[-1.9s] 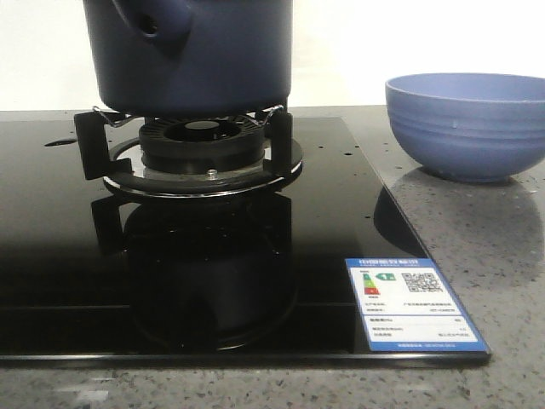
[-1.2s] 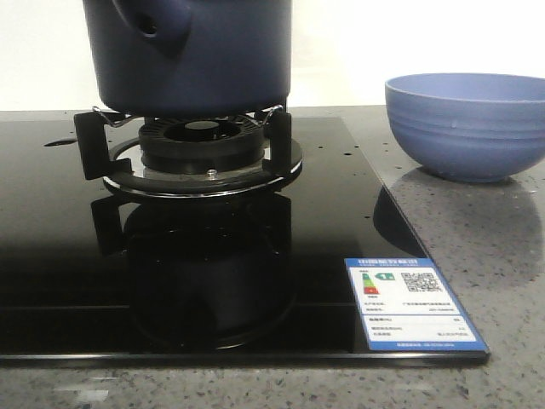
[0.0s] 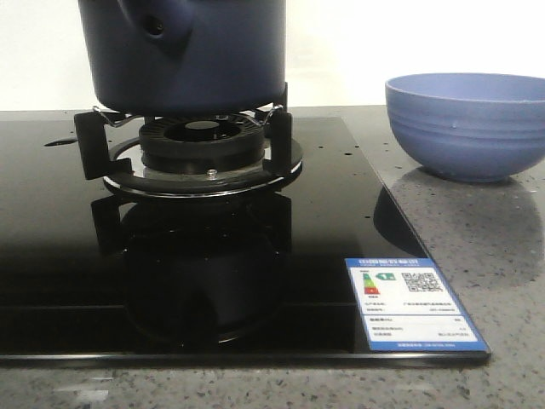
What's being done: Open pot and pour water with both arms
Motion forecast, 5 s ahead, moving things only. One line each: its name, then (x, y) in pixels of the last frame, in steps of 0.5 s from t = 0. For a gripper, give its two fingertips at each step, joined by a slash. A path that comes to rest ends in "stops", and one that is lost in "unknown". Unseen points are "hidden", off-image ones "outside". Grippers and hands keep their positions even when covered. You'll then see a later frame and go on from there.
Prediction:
light blue bowl: (470, 127) (470, 127) (470, 127) (470, 127) (470, 127) (470, 127) (470, 127) (470, 127) (469, 118) (468, 112) hidden
right gripper: outside outside outside outside outside outside outside (527, 64)/(543, 68) (535, 89)/(543, 92) (543, 89)/(543, 90) outside

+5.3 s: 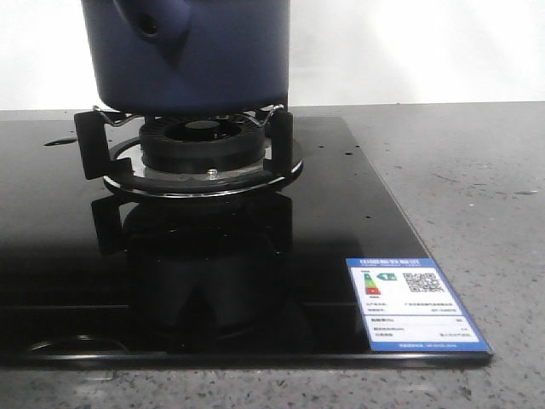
light blue bowl: hidden hidden hidden hidden hidden hidden hidden hidden hidden (477, 22) (479, 95)

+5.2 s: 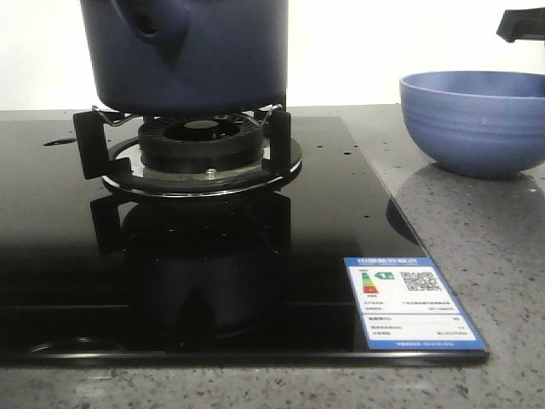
right gripper: (543, 104)/(543, 106) (529, 86)/(543, 92) outside outside outside outside outside outside outside outside outside

